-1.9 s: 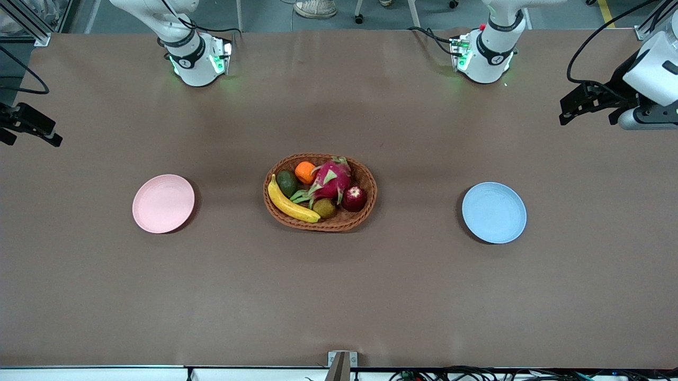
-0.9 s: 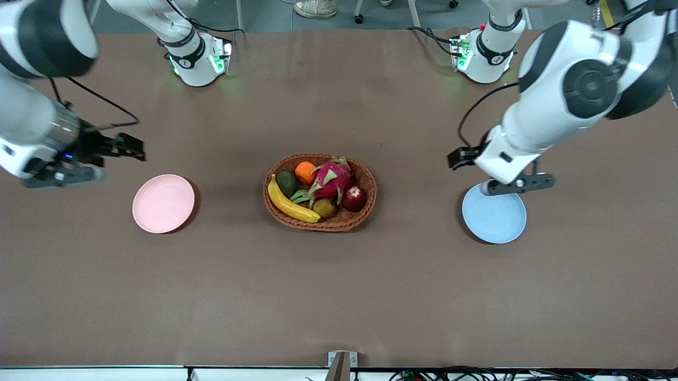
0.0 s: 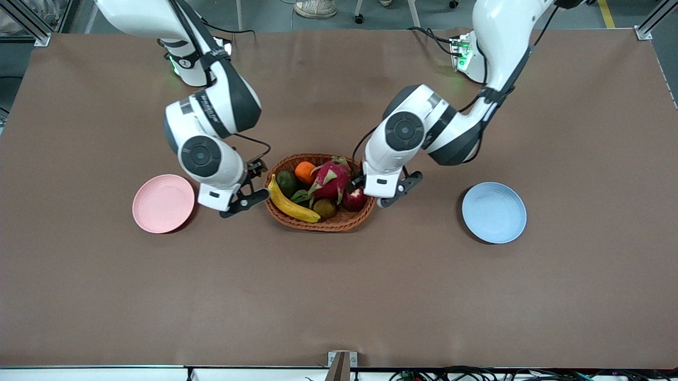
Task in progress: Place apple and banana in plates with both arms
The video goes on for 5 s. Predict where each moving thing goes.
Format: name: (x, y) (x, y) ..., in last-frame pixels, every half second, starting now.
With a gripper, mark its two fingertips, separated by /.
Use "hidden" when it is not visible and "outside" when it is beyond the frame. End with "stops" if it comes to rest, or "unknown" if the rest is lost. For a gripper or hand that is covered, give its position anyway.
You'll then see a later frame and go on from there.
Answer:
yellow banana: (289, 205) (289, 205) (289, 205) (289, 205) (289, 205) (289, 205) (289, 205) (291, 205) (295, 207) (256, 213) (204, 215)
red apple: (355, 198) (355, 198) (355, 198) (355, 198) (355, 198) (358, 200) (363, 203) (410, 211) (469, 213) (486, 210) (495, 210)
robot's left gripper: (353, 187)/(377, 169) (348, 193)/(368, 173) (343, 197)/(360, 178) (344, 198)/(359, 181) (344, 197)/(354, 185) (346, 199)/(355, 186) (355, 202)/(365, 188) (401, 210)/(414, 197) (464, 212)/(478, 201) (489, 212)/(502, 202) (491, 208)/(505, 199)
robot's right gripper: (230, 187)/(257, 174) (248, 186)/(269, 175) (256, 183)/(276, 172) (261, 182)/(280, 171) (263, 182)/(278, 173) (265, 182)/(277, 175) (266, 182)/(277, 175) (268, 180)/(274, 177) (270, 181)/(272, 179) (257, 181)/(260, 180) (172, 189)/(175, 189)

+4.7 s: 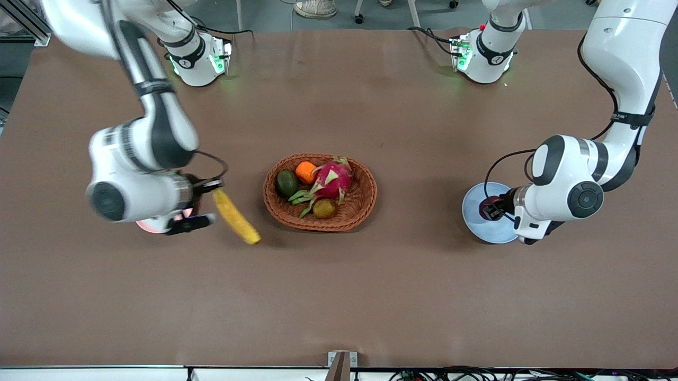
yellow banana: (234, 216) (174, 213) (155, 206) (159, 200) (167, 197) stops
robot's left gripper: (487, 208)/(500, 198) (496, 211)/(509, 202) (491, 215)/(512, 200) (509, 207)/(537, 192) (560, 173)/(600, 165) (566, 152)/(611, 146) (569, 132)/(613, 127) (560, 126)/(604, 122) (562, 125)/(607, 124) (569, 125)/(615, 124) (569, 125)/(614, 124)
robot's right gripper: (213, 185)/(215, 184) (150, 183)/(153, 183) (135, 172)/(138, 172) (140, 173)/(142, 173) (117, 176)/(136, 176) (66, 177)/(103, 177) (33, 179)/(74, 181) (5, 159)/(49, 163) (17, 143)/(60, 146) stops

